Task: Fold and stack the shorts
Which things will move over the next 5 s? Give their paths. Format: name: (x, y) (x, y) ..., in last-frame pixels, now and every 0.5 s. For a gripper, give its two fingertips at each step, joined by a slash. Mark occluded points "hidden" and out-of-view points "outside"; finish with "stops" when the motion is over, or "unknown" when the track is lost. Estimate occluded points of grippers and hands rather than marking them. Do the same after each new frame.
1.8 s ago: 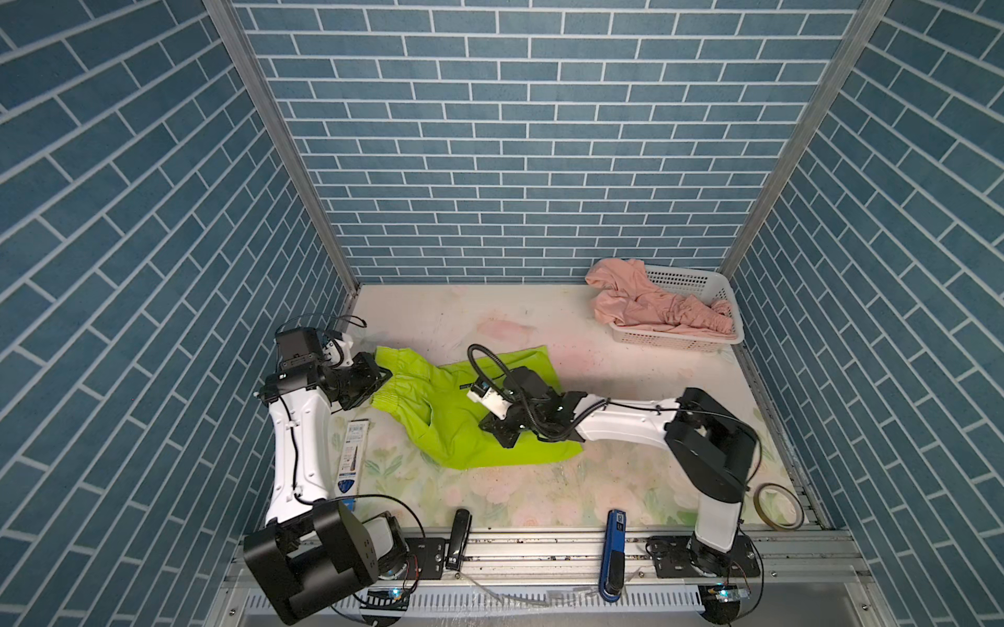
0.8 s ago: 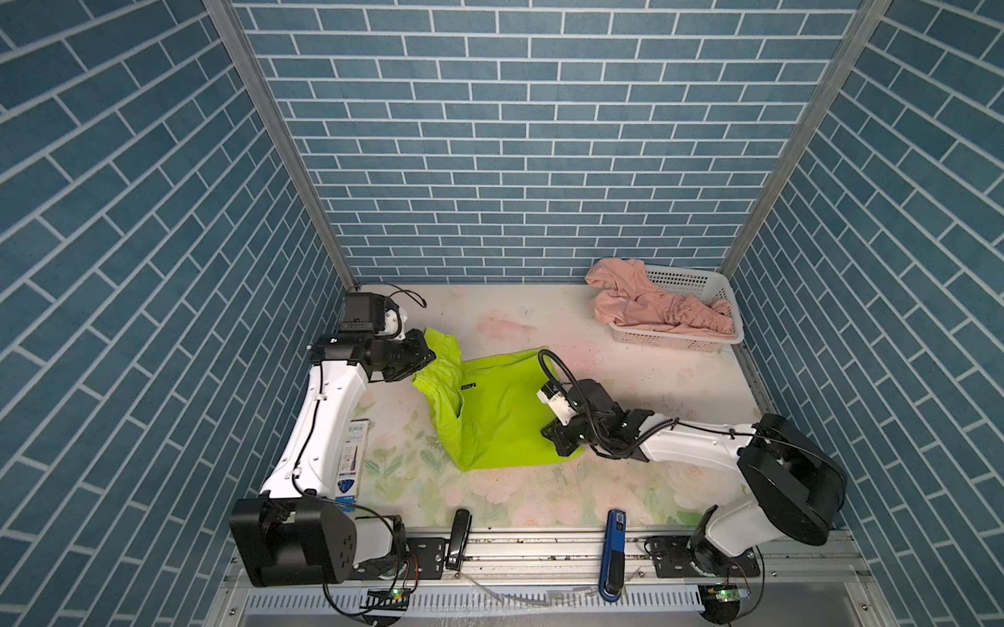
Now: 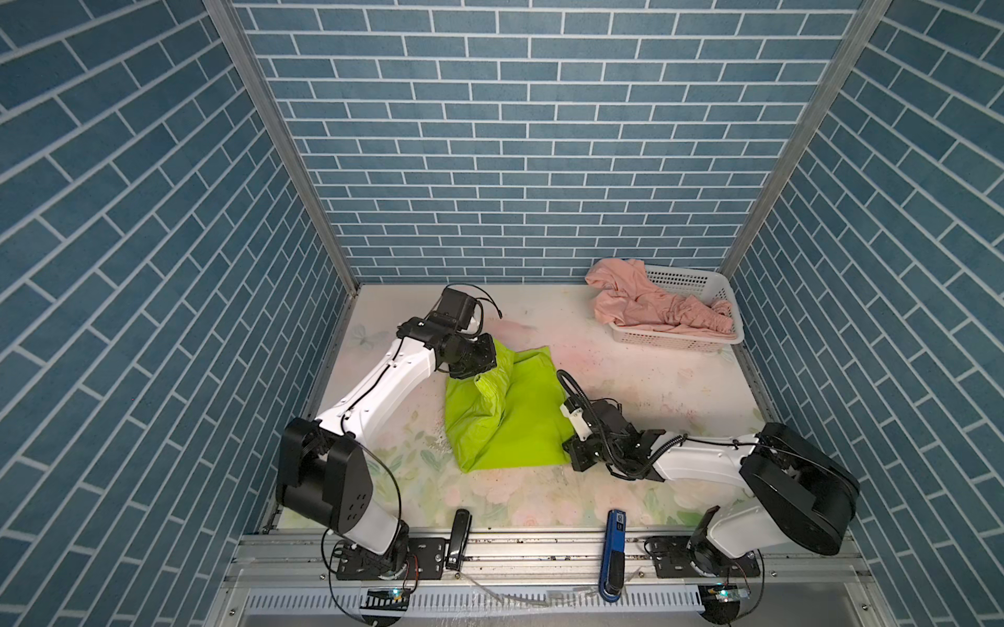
lime green shorts: (507, 411) (513, 415) (516, 412) (508, 406) (496, 397) (496, 397) (491, 392) (462, 365) (421, 332) (413, 326) (413, 326)
robot's left gripper: (494, 363)/(497, 362) (517, 380)/(547, 373) (469, 349)/(508, 342) (404, 383)/(443, 369) (421, 393)/(459, 379) (503, 398)/(541, 402) (508, 418)/(544, 427) (463, 392)/(499, 398) (427, 354)/(461, 357) (412, 342)/(447, 343) (412, 326)/(452, 319)
robot's right gripper: (564, 446)/(564, 446) (567, 446)/(572, 443) (558, 419)/(573, 410) (511, 446)/(526, 429) (499, 417)/(515, 401) (593, 409)/(620, 397) (607, 418)/(636, 408) (592, 415)/(620, 404) (588, 393)/(617, 383) (617, 331)/(650, 327) (652, 305)/(683, 304)

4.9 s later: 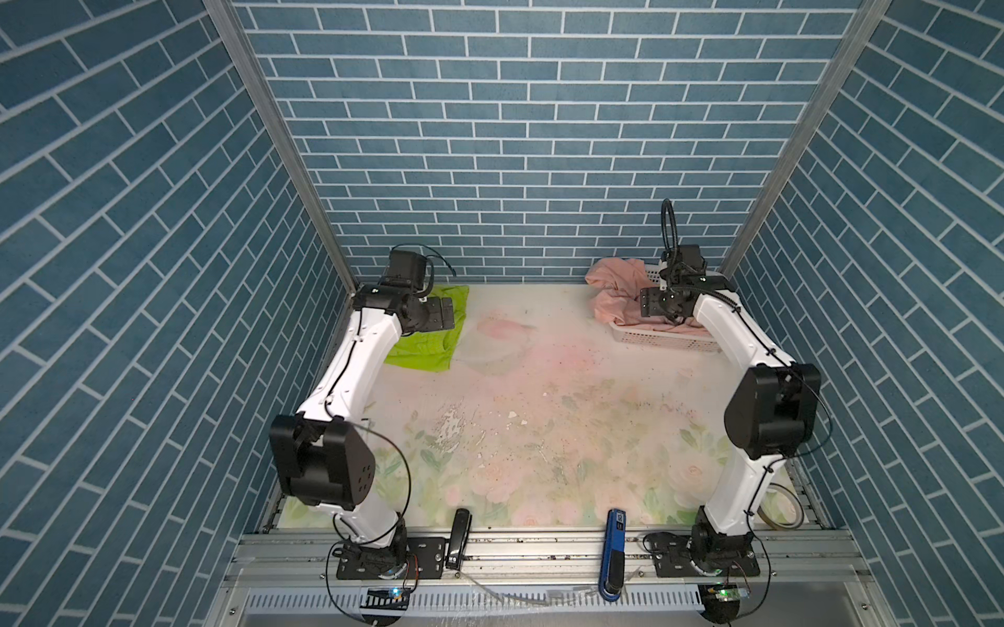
pink drawstring shorts: (649, 301) (649, 301) (647, 301) (639, 297) (616, 278) (564, 303) (529, 359) (516, 381) stops
robot's left gripper: (408, 321)/(448, 316) (423, 346)/(461, 337) (410, 347)/(451, 339) (409, 349)/(450, 342) (410, 350)/(450, 343) (402, 338)/(444, 333) (423, 356)/(462, 353) (478, 375)/(515, 386) (520, 401)/(550, 418) (508, 359)/(508, 359) (485, 363)/(485, 363)
robot's right gripper: (645, 306)/(677, 305) (649, 314)/(677, 313) (653, 326)/(658, 327) (658, 290)/(658, 290) (637, 237)/(637, 237) (559, 276)/(559, 276) (525, 334)/(529, 334) (563, 339)/(583, 334) (593, 423)/(615, 421) (563, 418)/(583, 416) (575, 411)/(581, 411)

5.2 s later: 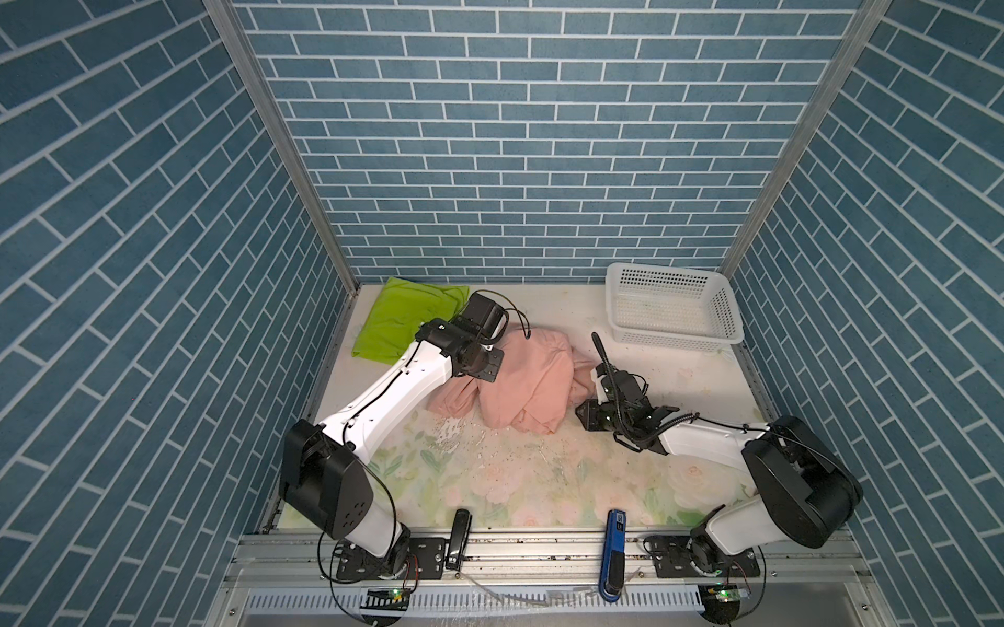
pink drawstring shorts: (516, 381) (510, 378) (507, 376) (521, 394) (536, 412) (545, 413) (544, 402) (546, 400) (535, 401) (524, 403) (516, 403)
robot's left gripper: (485, 363)/(486, 363) (482, 364)/(488, 366) (458, 361)/(497, 372) (445, 350)/(486, 361) (464, 361)/(500, 375) (540, 414)/(572, 441) (581, 448)/(609, 487) (587, 467)/(598, 483) (546, 402)/(546, 403) (489, 396)/(490, 397) (478, 391)/(479, 391)
robot's right gripper: (576, 412)/(585, 412) (561, 397)/(580, 395) (564, 389)/(564, 388) (571, 369)/(571, 369) (553, 353)/(553, 353) (601, 363)/(601, 363) (614, 366)/(615, 366) (614, 359)/(614, 359) (621, 361)/(625, 362) (583, 405)/(600, 396) (582, 433)/(601, 418)

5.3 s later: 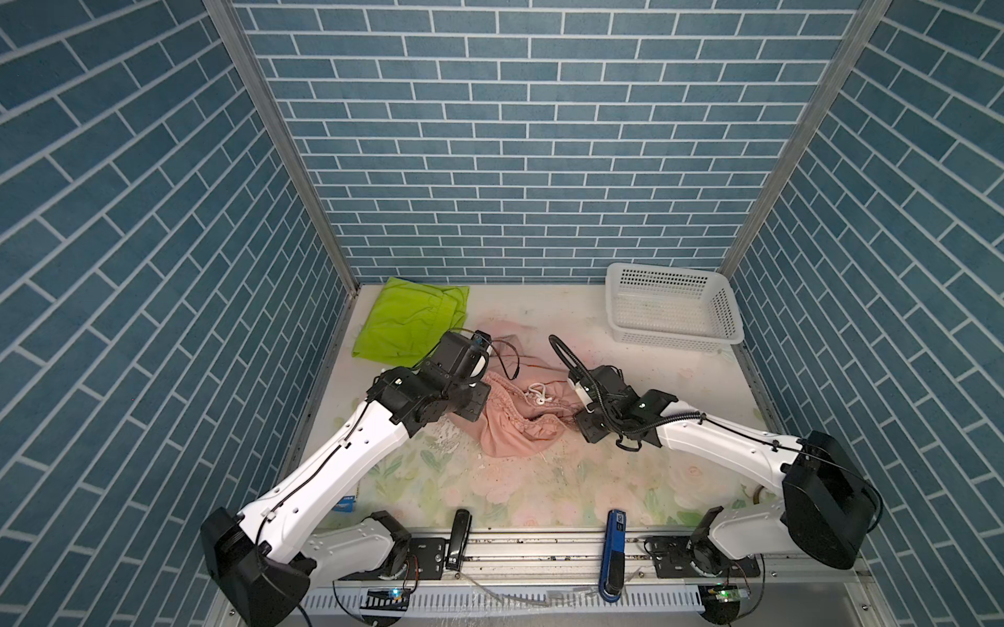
pink drawstring shorts: (515, 401) (509, 397) (507, 395) (514, 381) (506, 354) (508, 362) (517, 305) (520, 322) (508, 365) (505, 403) (505, 403)
robot's left gripper: (477, 389)/(478, 390) (468, 383)/(468, 384) (464, 379)/(464, 379) (455, 364)/(456, 364) (430, 283)/(431, 284) (438, 287)/(438, 287) (452, 210)/(453, 210) (432, 265)/(433, 265) (414, 373)/(422, 372) (382, 375)/(429, 366) (390, 393)/(433, 382)
robot's right gripper: (576, 423)/(594, 410) (563, 439)/(580, 418) (564, 440)/(578, 419) (577, 393)/(578, 393) (616, 313)/(617, 312) (610, 304)/(611, 304) (595, 218)/(596, 218) (616, 308)/(616, 308) (581, 425)/(586, 420) (559, 390)/(582, 374) (579, 360)/(603, 354)

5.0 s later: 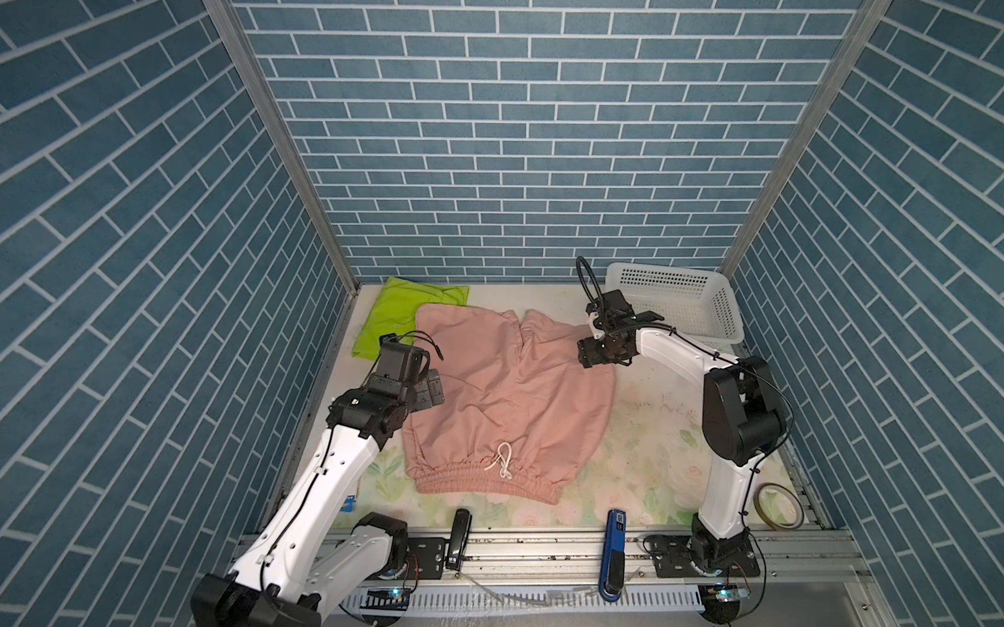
pink drawstring shorts: (505, 403) (508, 405) (520, 413) (521, 414) (521, 414) (521, 414) (531, 408) (536, 397) (534, 381) (531, 375) (529, 373)
robot's left gripper: (390, 393)/(433, 381) (400, 407)/(438, 393) (415, 370)/(451, 362) (399, 348)/(437, 335) (405, 405)/(441, 387) (409, 451)/(443, 427) (421, 472)/(445, 450) (436, 432)/(437, 431) (423, 338)/(424, 337) (415, 316)/(423, 314) (408, 380)/(443, 364)
robot's right gripper: (579, 360)/(603, 354) (608, 394)/(609, 394) (626, 420)/(641, 421) (551, 338)/(570, 335) (525, 331)/(541, 330) (517, 334)/(517, 334) (546, 324)/(546, 324) (553, 318)/(554, 318) (570, 301)/(571, 301) (565, 307)/(577, 307) (595, 340)/(614, 342)

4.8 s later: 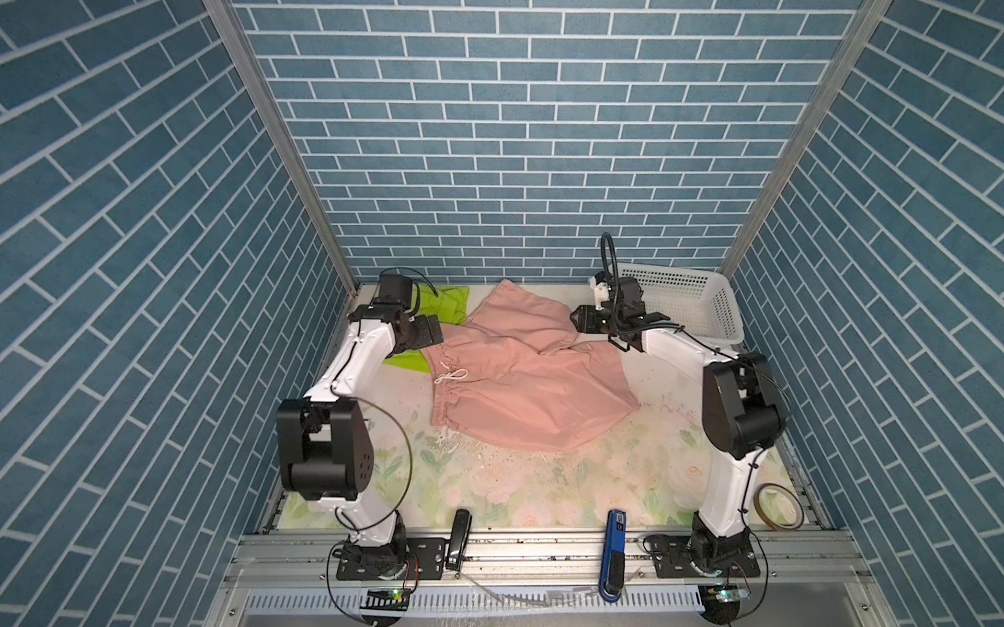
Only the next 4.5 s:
pink drawstring shorts: (529, 373) (529, 373) (529, 373) (527, 371) (519, 364) (519, 371) (519, 371) (519, 371) (515, 367) (508, 378)
robot's left gripper: (400, 344)/(437, 333) (429, 442)/(457, 419) (440, 430)/(462, 406) (442, 414)/(442, 413) (436, 415)/(436, 414) (437, 422)/(437, 422) (438, 422)/(438, 421) (437, 422)/(437, 422) (430, 422)/(431, 422) (416, 433)/(416, 432)
robot's right gripper: (571, 316)/(588, 316) (616, 400)/(636, 408) (621, 410)/(637, 424) (623, 403)/(623, 403) (617, 380)/(618, 380) (583, 379)/(602, 378) (629, 431)/(646, 442) (615, 419)/(628, 432) (631, 404)/(631, 405) (650, 394)/(650, 394)

